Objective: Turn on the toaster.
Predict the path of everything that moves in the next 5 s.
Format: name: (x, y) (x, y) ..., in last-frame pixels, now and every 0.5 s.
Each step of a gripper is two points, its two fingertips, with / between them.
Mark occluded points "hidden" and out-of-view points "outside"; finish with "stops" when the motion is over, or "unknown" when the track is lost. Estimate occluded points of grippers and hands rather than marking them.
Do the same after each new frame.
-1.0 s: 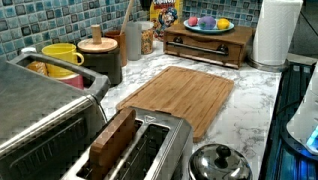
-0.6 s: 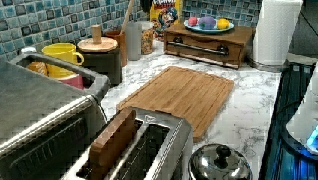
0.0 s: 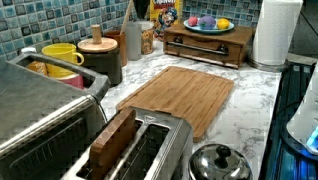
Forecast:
wooden toast slice: (113, 146) (113, 146) (113, 146) (113, 146) (113, 146) (113, 146) (113, 146) (113, 146) (113, 146) (114, 150) (115, 159)
black robot gripper: (141, 17)/(143, 16) (141, 44)/(143, 42) (154, 73)/(155, 71) (169, 90)/(170, 88) (171, 84)/(172, 81) (168, 90)/(169, 88) (166, 100)/(168, 98) (163, 105)/(165, 102) (160, 106)/(161, 104) (165, 117)/(167, 115) (164, 128)/(166, 126)

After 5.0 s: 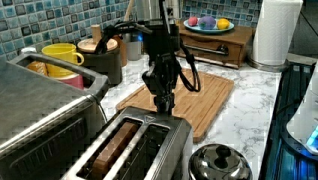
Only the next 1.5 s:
wooden toast slice: (115, 159) (113, 165) stops
black robot gripper: (164, 128)/(166, 126) (162, 134)/(163, 132) (160, 136)/(162, 133) (160, 136)/(161, 133)

